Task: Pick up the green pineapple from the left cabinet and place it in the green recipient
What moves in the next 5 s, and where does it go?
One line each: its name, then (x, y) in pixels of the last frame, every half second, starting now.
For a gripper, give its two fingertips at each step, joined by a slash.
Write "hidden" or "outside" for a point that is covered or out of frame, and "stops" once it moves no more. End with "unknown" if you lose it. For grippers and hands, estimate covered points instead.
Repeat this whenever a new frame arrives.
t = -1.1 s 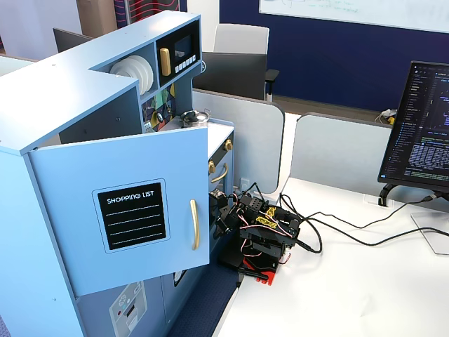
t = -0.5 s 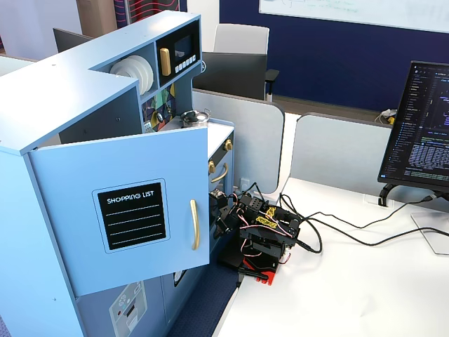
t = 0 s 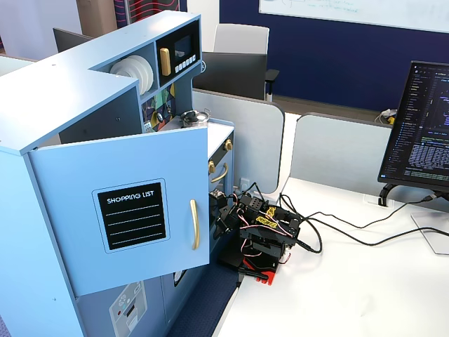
black robot gripper: (196, 240)/(194, 237) (195, 248)/(193, 244) (185, 244)/(184, 240) (170, 232)/(171, 225) (153, 227)/(158, 215) (143, 229)/(149, 213) (134, 232)/(141, 215) (127, 233)/(134, 216) (122, 232)/(129, 217) (122, 231)/(127, 220) (129, 223)/(133, 213)

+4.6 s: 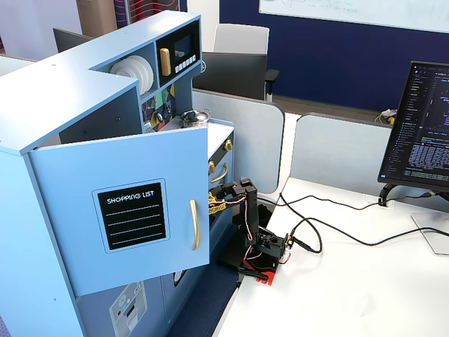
black robot gripper: (122, 231)/(126, 221) (131, 220)/(135, 211) (140, 210)/(144, 201) (151, 195)/(156, 186) (163, 178)/(168, 171) (164, 155)/(170, 149) (147, 152)/(153, 146) (141, 154)/(150, 143) (153, 158)/(163, 147) (172, 182)/(178, 173) (185, 222)/(186, 217)

